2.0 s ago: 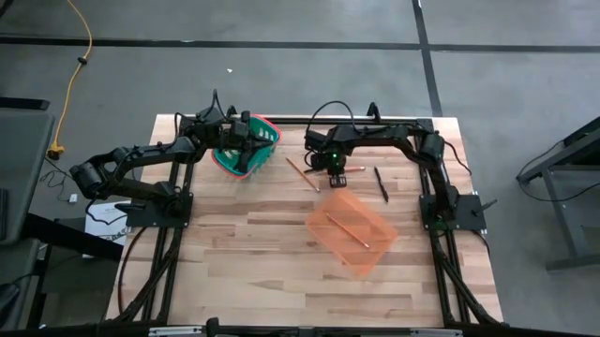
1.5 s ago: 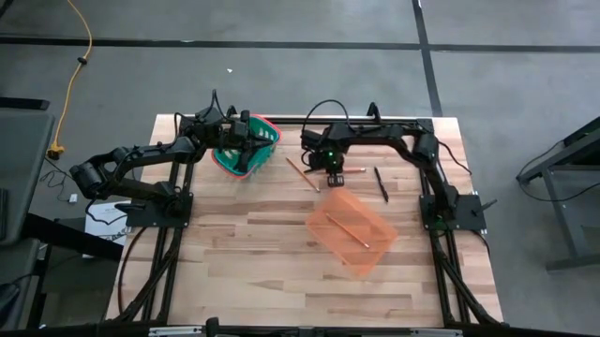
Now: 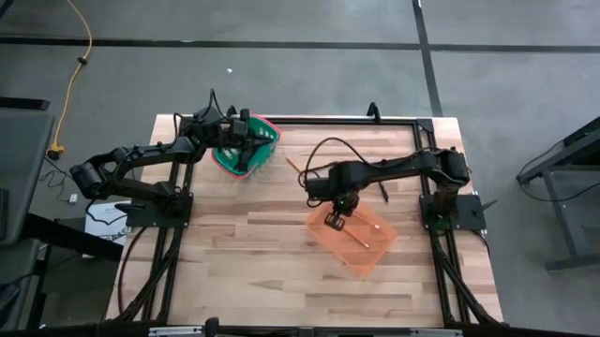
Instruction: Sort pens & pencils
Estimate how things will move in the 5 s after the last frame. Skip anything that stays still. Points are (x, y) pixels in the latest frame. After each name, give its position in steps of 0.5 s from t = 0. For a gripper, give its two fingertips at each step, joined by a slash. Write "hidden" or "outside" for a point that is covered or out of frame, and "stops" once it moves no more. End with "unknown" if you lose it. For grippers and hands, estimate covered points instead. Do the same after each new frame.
robot's left gripper: (273, 141)/(273, 141) (273, 139)/(273, 139) (273, 139)/(273, 140) (273, 142)/(273, 142) (268, 142)/(268, 142) (260, 131)/(260, 131) (260, 130)/(260, 130) (253, 127)/(253, 127) stops
robot's right gripper: (346, 212)/(346, 212) (344, 223)/(345, 222) (345, 225)/(350, 218) (320, 191)/(324, 185) (320, 181)/(324, 175) (310, 168)/(314, 162) (297, 167)/(301, 161) (299, 169)/(302, 163) (304, 181)/(307, 175) (306, 183)/(309, 177) (307, 183)/(308, 182)

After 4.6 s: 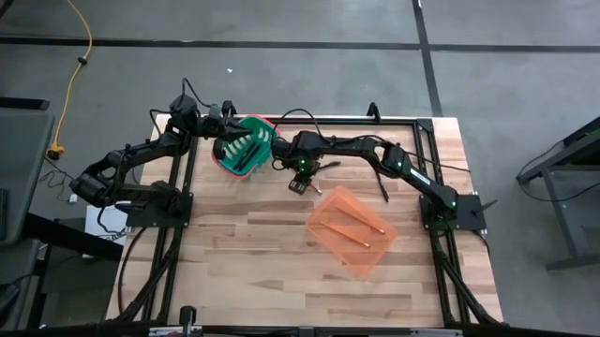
yellow pencil: (304, 177) (305, 178) (304, 177) (307, 173) (309, 180) (311, 195) (313, 209) (334, 221) (352, 233) (352, 230) (350, 227)
robot's right gripper: (306, 183)/(309, 177) (309, 185)/(309, 184) (308, 181)/(308, 181) (308, 174)/(308, 174) (308, 174)/(308, 174) (312, 194)/(312, 194) (313, 210)/(313, 210) (337, 219)/(337, 218) (355, 233)/(355, 233) (353, 232)/(353, 232) (350, 232)/(354, 228)

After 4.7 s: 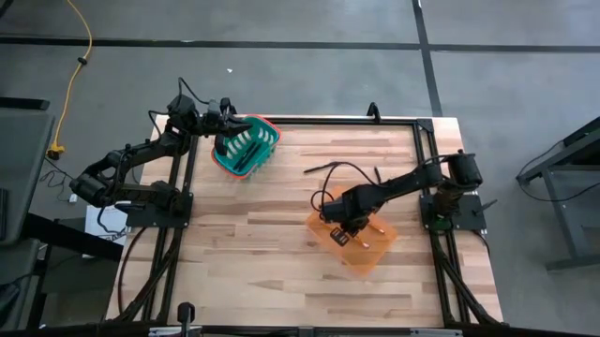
black pen: (381, 184) (381, 184) (381, 184) (381, 184) (381, 184) (381, 184) (381, 184) (381, 184) (366, 167) (338, 149) (307, 131)
robot's left gripper: (252, 125)/(252, 126) (252, 126)/(252, 126) (253, 126)/(253, 127) (253, 128)/(253, 128) (253, 131)/(253, 131) (253, 131)/(253, 131) (253, 131)/(253, 131) (253, 131)/(253, 131) (257, 130)/(257, 130) (271, 140)/(271, 143) (275, 140)/(277, 148)
robot's right gripper: (351, 232)/(354, 230) (349, 232)/(353, 228) (350, 203)/(354, 199) (368, 176)/(372, 172) (372, 171)/(377, 167) (378, 180)/(382, 177) (375, 181)/(380, 179) (376, 180)/(377, 180) (363, 165)/(364, 164) (324, 136)/(324, 135) (304, 127)/(304, 127)

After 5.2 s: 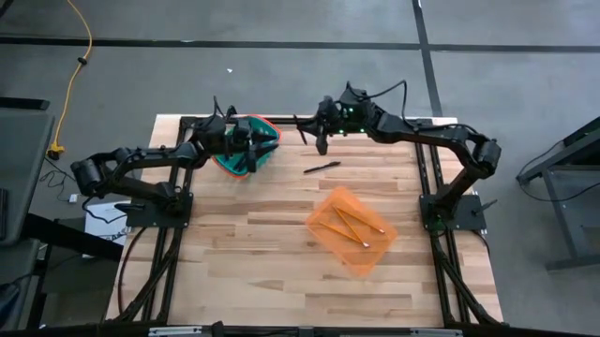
black pen: (300, 129) (291, 132) (288, 132) (285, 131) (282, 131) (273, 125) (253, 130) (247, 142) stops
robot's left gripper: (277, 139)/(278, 146) (292, 139)/(291, 147) (296, 139)/(296, 145) (297, 142)/(296, 144) (296, 143)/(296, 145) (276, 136)/(277, 138) (248, 140)/(250, 142) (240, 154)/(242, 155) (240, 158)/(241, 160) (235, 159)/(237, 161) (233, 157)/(237, 161)
robot's right gripper: (298, 126)/(298, 126) (290, 129)/(290, 129) (288, 128)/(288, 127) (288, 128)/(288, 126) (290, 136)/(292, 127) (309, 143)/(313, 133) (309, 156)/(312, 146) (310, 159)/(312, 148) (309, 167)/(310, 156) stops

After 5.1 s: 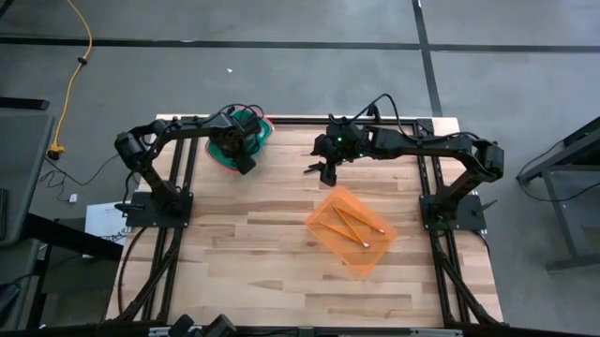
black pen: (322, 168) (322, 168) (322, 168) (322, 168) (322, 168) (322, 168) (322, 169) (318, 162) (308, 152) (297, 148) (298, 142)
robot's left gripper: (233, 157)/(237, 162) (233, 154)/(238, 160) (241, 131)/(245, 136) (278, 139)/(281, 145) (286, 152)/(288, 158) (288, 159)/(289, 164) (288, 161)/(289, 167) (288, 161)/(289, 167) (291, 158)/(291, 164) (295, 150)/(296, 159) (304, 148)/(304, 161)
robot's right gripper: (309, 167)/(311, 156) (309, 167)/(311, 156) (319, 153)/(322, 143) (325, 155)/(328, 146) (325, 168)/(326, 159) (324, 172)/(324, 164) (328, 170)/(328, 170) (328, 167)/(328, 167) (314, 154)/(314, 154) (299, 152)/(299, 151) (298, 145)/(298, 145)

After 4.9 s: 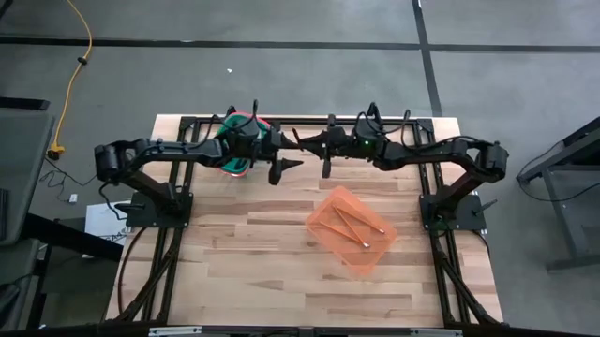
black pen: (298, 140) (297, 143) (297, 143) (296, 143) (272, 137) (245, 116) (246, 135) (244, 150) stops
robot's left gripper: (302, 149)/(303, 163) (305, 145)/(306, 153) (306, 148)/(306, 150) (304, 152)/(304, 154) (277, 135)/(278, 137) (243, 127)/(245, 129) (236, 147)/(236, 148) (235, 145)/(237, 147) (250, 129)/(253, 132) (273, 139)/(275, 143) (275, 144)/(277, 148)
robot's right gripper: (298, 144)/(298, 143) (297, 145)/(297, 144) (297, 146)/(297, 144) (304, 148)/(306, 138) (323, 148)/(327, 138) (323, 148)/(327, 138) (321, 152)/(325, 141) (320, 156)/(323, 145) (336, 154)/(340, 145) (353, 165)/(358, 158) (362, 170)/(368, 163)

